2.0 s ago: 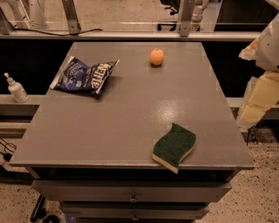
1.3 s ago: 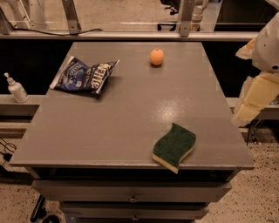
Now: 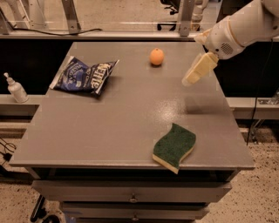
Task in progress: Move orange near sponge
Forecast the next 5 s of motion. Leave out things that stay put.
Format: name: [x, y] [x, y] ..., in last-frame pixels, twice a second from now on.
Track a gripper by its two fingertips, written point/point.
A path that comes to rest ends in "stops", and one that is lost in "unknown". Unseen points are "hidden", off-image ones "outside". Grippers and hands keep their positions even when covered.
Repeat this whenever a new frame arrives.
orange: [157, 57] [157, 57] [157, 57] [157, 57] [157, 57] [157, 57] [157, 55] [156, 54] [157, 54] [159, 53] [163, 56]
robot gripper: [185, 83]/[195, 39] [174, 76]/[187, 37] [163, 72]/[179, 37] [156, 70]/[173, 38] [150, 69]/[168, 40] [148, 65]/[158, 48] [148, 60]/[153, 51] [147, 59]/[153, 50] [149, 59]/[154, 49] [151, 60]/[156, 48] [156, 64]/[159, 51]

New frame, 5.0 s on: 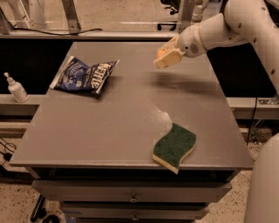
orange: [163, 56] [172, 62] [183, 68] [196, 80] [204, 94] [210, 109] [212, 123] [209, 130] [206, 135] stops
robot gripper: [156, 64]/[159, 51] [164, 70]/[167, 56] [174, 77]/[176, 61] [187, 89]/[188, 74] [195, 104]/[195, 87] [200, 119]/[200, 102] [203, 132]/[201, 115] [200, 140]/[197, 121] [197, 145]/[194, 126] [200, 149]/[194, 120] [213, 169]/[198, 108]

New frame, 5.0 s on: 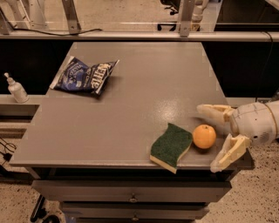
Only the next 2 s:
robot gripper: [213, 169]/[198, 108] [224, 149]/[212, 91] [235, 130]/[226, 74] [243, 112]/[237, 57] [242, 94]/[242, 39]

